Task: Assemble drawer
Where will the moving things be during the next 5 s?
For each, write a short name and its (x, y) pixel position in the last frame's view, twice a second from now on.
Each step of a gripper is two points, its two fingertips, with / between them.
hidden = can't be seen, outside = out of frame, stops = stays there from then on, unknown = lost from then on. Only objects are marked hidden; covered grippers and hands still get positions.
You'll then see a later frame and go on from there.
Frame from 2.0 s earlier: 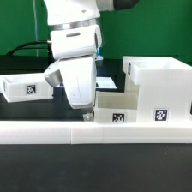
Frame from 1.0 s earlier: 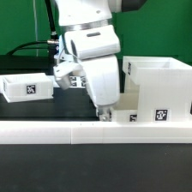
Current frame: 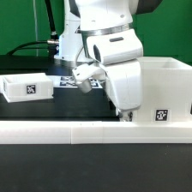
gripper: (124, 123)/(115, 110) (92, 122)/(87, 110) (63, 96)/(65, 89) (48, 80)/(52, 74) (44, 81)/(57, 74) (34, 72)/(58, 69) (28, 72)/(56, 69) (30, 75)/(56, 72) (33, 88)/(58, 85) (34, 89)/(55, 87) (43, 88)/(47, 88)

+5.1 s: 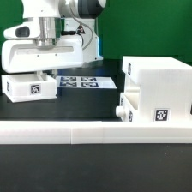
white drawer with round knob: (29, 87) (37, 87) (51, 85) (52, 82) (59, 83) (67, 84) (76, 84) (87, 85) (98, 86) (102, 87) (103, 88)
gripper: (45, 88)/(47, 88) (55, 88)/(57, 88) (67, 84)/(69, 84) (68, 80)/(69, 80) (65, 82)/(66, 81) (65, 83)/(66, 83) (75, 84)/(75, 83) (79, 85)/(79, 85) (89, 84)/(89, 84) (92, 84)/(92, 84) (91, 84)/(91, 84)

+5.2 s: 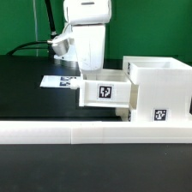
white drawer with round knob: (104, 88) (105, 90) (106, 90) (110, 90) (112, 90) (116, 91) stops
gripper: (91, 86)/(91, 85) (92, 87)/(92, 86) (93, 88)/(93, 87) (96, 88)/(96, 87) (98, 88)/(98, 87) (104, 88)/(103, 87) (104, 90)/(102, 86) (105, 91)/(103, 82) (95, 62)/(94, 54) (84, 72)/(82, 64) (66, 87)/(67, 77)

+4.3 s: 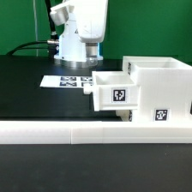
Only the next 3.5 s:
white drawer with round knob: (117, 91) (117, 91) (117, 91) (117, 91) (121, 91) (130, 91) (141, 91) (152, 91)
gripper: (91, 63)/(90, 55) (68, 82)/(68, 72) (76, 93)/(76, 83) (80, 95)/(79, 85) (92, 96)/(90, 86) (94, 98)/(92, 88) (110, 99)/(105, 90) (125, 99)/(119, 90)

